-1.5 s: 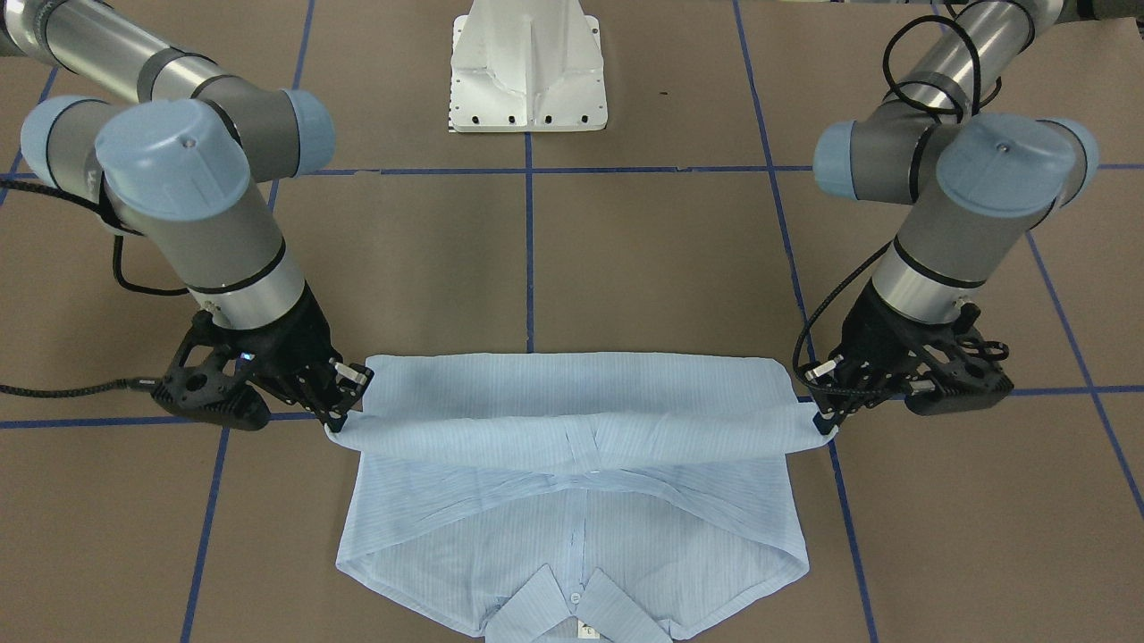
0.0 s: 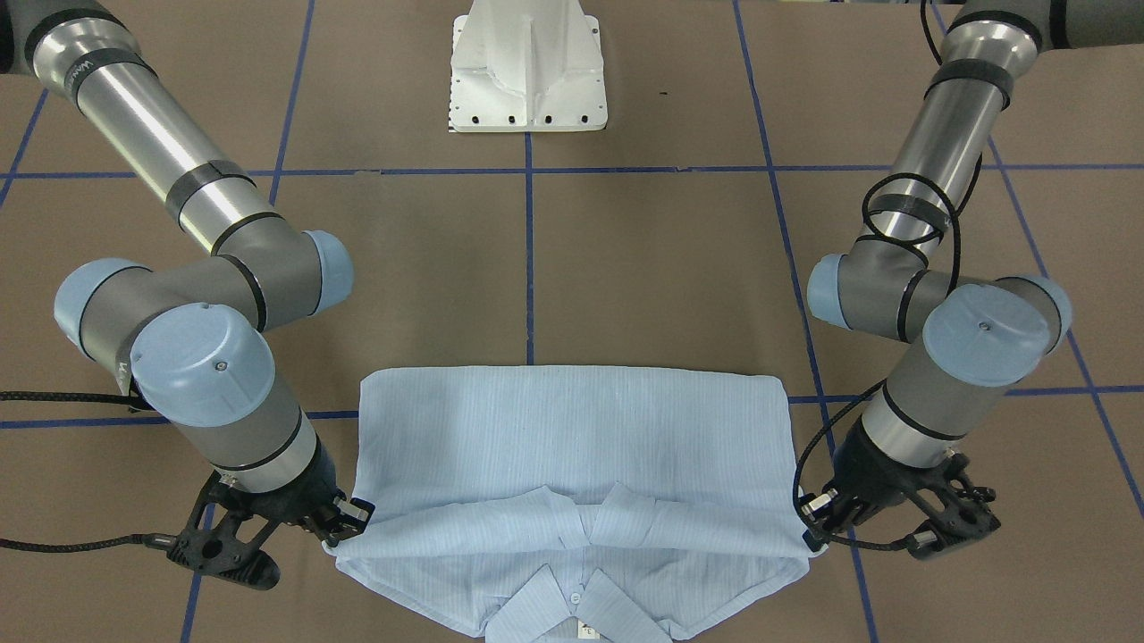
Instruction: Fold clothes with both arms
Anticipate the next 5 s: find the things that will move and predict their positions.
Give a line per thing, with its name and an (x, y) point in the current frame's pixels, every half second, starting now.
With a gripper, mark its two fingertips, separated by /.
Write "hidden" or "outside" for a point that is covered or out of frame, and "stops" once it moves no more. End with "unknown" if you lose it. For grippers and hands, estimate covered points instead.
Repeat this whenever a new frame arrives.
light blue shirt: (574, 493) (574, 495) (574, 495) (574, 495) (574, 495) (573, 494) (502, 437) (448, 381) (427, 327) (405, 274) (402, 266)
robot's left gripper: (811, 543)/(805, 545) (839, 524)/(784, 542) (842, 511)/(784, 528) (838, 504)/(781, 521) (839, 501)/(782, 518) (839, 500)/(782, 517) (836, 484)/(782, 501) (821, 468)/(767, 485) (816, 464)/(762, 479) (789, 451)/(735, 463) (683, 361)/(626, 371)
robot's right gripper: (346, 536)/(338, 534) (376, 528)/(310, 518) (392, 437)/(325, 434) (393, 391)/(332, 391) (379, 388)/(368, 388) (376, 364)/(376, 364) (322, 306)/(322, 306) (297, 194)/(296, 194) (335, 81)/(335, 81) (371, 60)/(348, 73) (389, 99)/(335, 126)

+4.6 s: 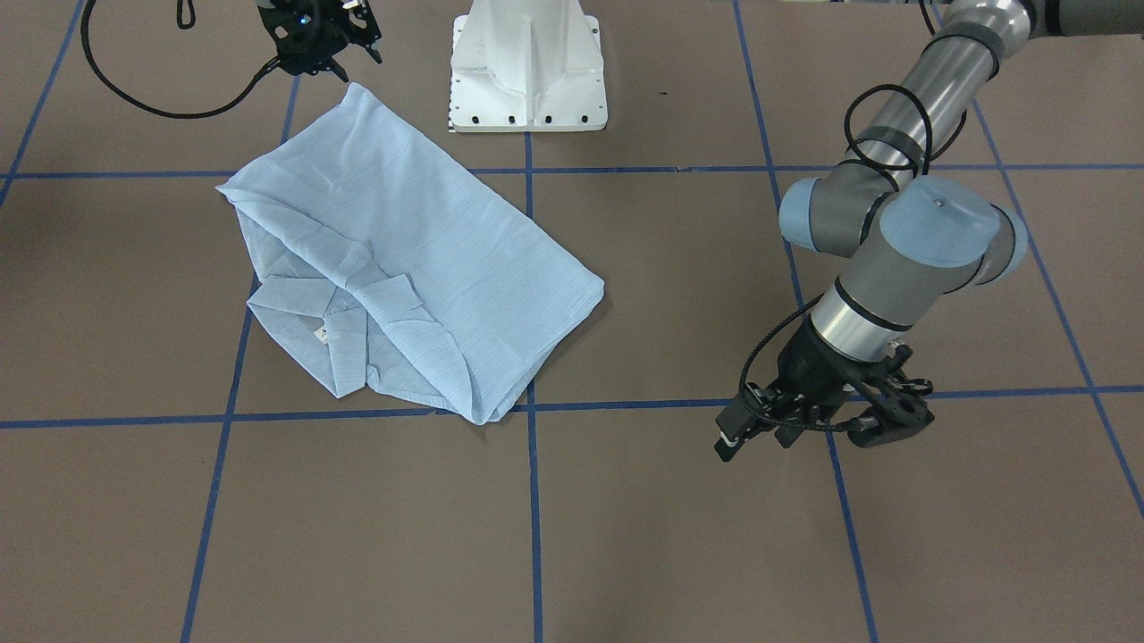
light blue shirt: (402, 266) (402, 266) (402, 266) (402, 266) (413, 274) (441, 293) (465, 314) (478, 341) (491, 368) (499, 384) (499, 384)
robot's left gripper: (778, 444)/(723, 455) (669, 345)/(612, 355) (622, 297)/(570, 309) (613, 282)/(567, 293) (596, 285)/(577, 289) (612, 311)/(611, 311) (640, 396)/(639, 397) (629, 500)/(628, 500) (622, 540)/(621, 540) (644, 539)/(601, 543) (705, 482)/(641, 485)
robot's right gripper: (378, 62)/(349, 78) (385, 111)/(330, 136) (363, 152)/(304, 174) (371, 161)/(312, 183) (370, 163)/(311, 185) (366, 167)/(306, 188) (359, 174)/(299, 195) (357, 178)/(296, 198) (356, 182)/(295, 202) (361, 195)/(299, 213) (405, 214)/(341, 228)

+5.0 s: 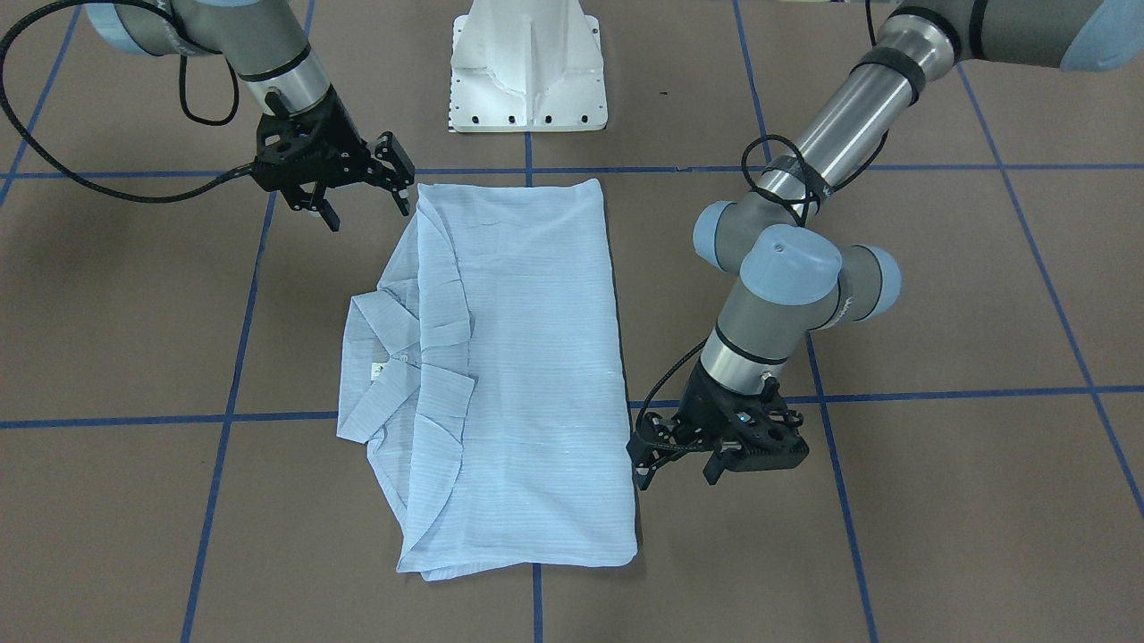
robot's left gripper: (703, 484)/(640, 488) (745, 380)/(680, 377) (747, 358)/(682, 355) (744, 359)/(680, 355) (735, 356)/(671, 352) (720, 350)/(655, 345) (700, 342)/(636, 336) (699, 342)/(635, 335) (703, 346)/(640, 340) (702, 357)/(640, 351) (694, 356)/(632, 348)
robot's right gripper: (404, 214)/(339, 228) (458, 220)/(397, 230) (460, 225)/(402, 233) (452, 226)/(395, 234) (448, 229)/(391, 236) (418, 242)/(360, 249) (334, 236)/(270, 243) (384, 247)/(318, 258) (433, 287)/(369, 298) (430, 300)/(368, 311) (395, 316)/(331, 328)

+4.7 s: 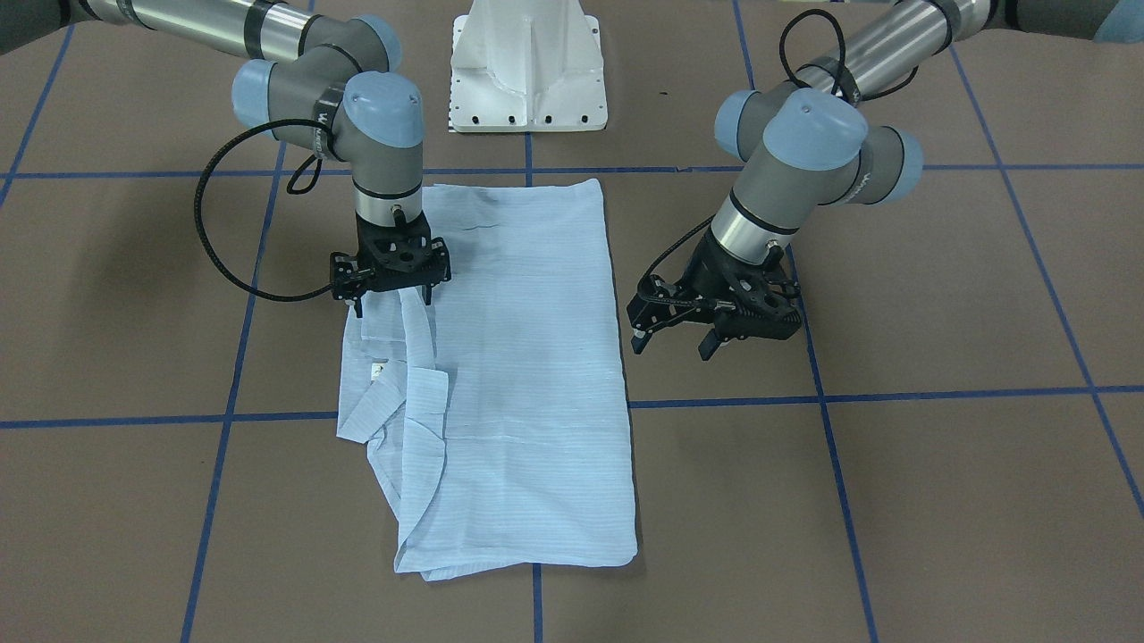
robot's left gripper: (699, 357)/(637, 351) (689, 354)/(627, 346) (680, 338)/(617, 329) (651, 249)/(594, 242) (610, 182)/(559, 186) (612, 180)/(566, 188) (607, 191)/(569, 197) (602, 199)/(572, 205) stops
robot's right gripper: (423, 302)/(361, 314) (355, 332)/(287, 344) (294, 342)/(219, 358) (314, 280)/(240, 297) (331, 244)/(260, 252) (350, 225)/(282, 233) stops

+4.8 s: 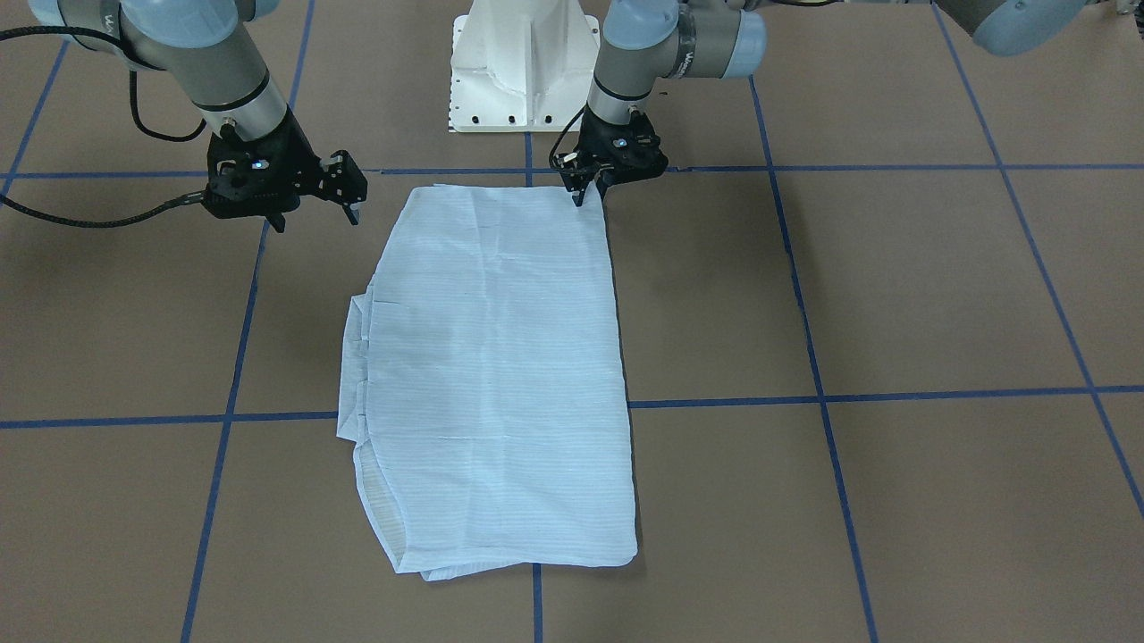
robot's right gripper: (354, 221)/(286, 228) (357, 219)/(290, 226) (393, 210)/(329, 212) (447, 202)/(390, 191) (456, 218)/(407, 197) (457, 216)/(410, 193) (453, 212)/(406, 189) (454, 209)/(408, 187) (451, 206)/(421, 193) (448, 204)/(431, 196) (444, 198)/(443, 197)

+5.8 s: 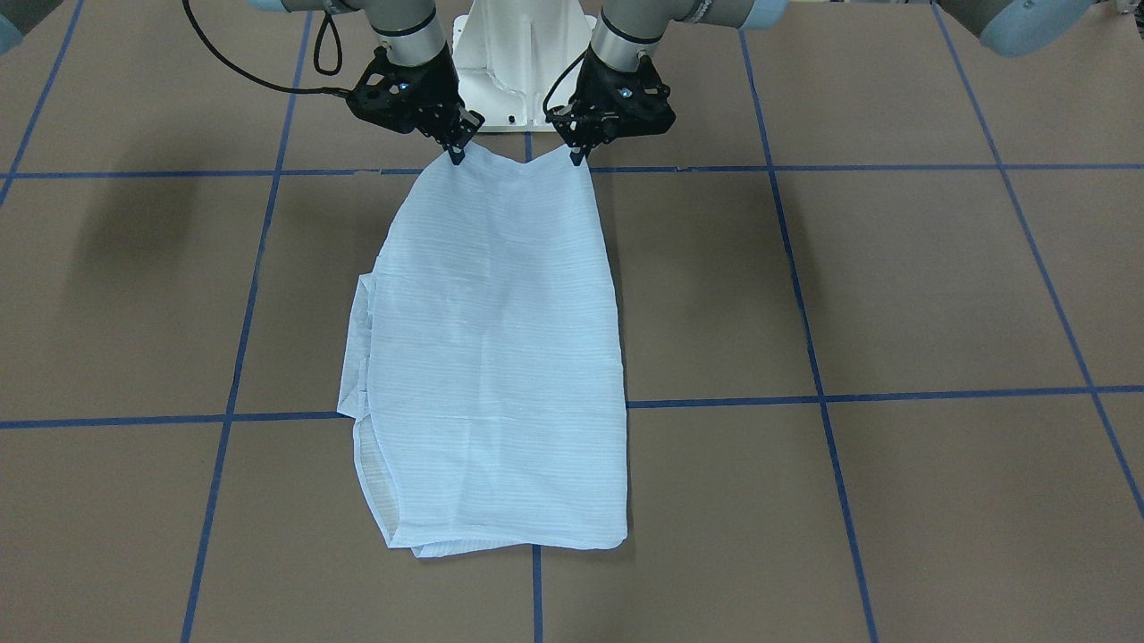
light blue shirt: (495, 363) (505, 305) (512, 265) (513, 268) (512, 291) (512, 314) (511, 329) stops
robot's left gripper: (576, 165)/(576, 165) (579, 112)/(579, 112) (598, 70)/(597, 70) (605, 141)/(604, 141) (601, 212)/(600, 212) (603, 292)/(602, 292) (608, 332)/(608, 332) (601, 354)/(600, 354) (598, 371)/(598, 371) (649, 387)/(608, 400) (746, 404)/(690, 424)
robot's right gripper: (458, 162)/(457, 162) (469, 117)/(468, 116) (476, 74)/(475, 74) (467, 129)/(466, 128) (464, 207)/(463, 207) (464, 277)/(462, 276) (464, 318)/(463, 318) (465, 358)/(463, 358) (474, 372)/(470, 371) (478, 395)/(435, 378) (480, 398)/(417, 380)

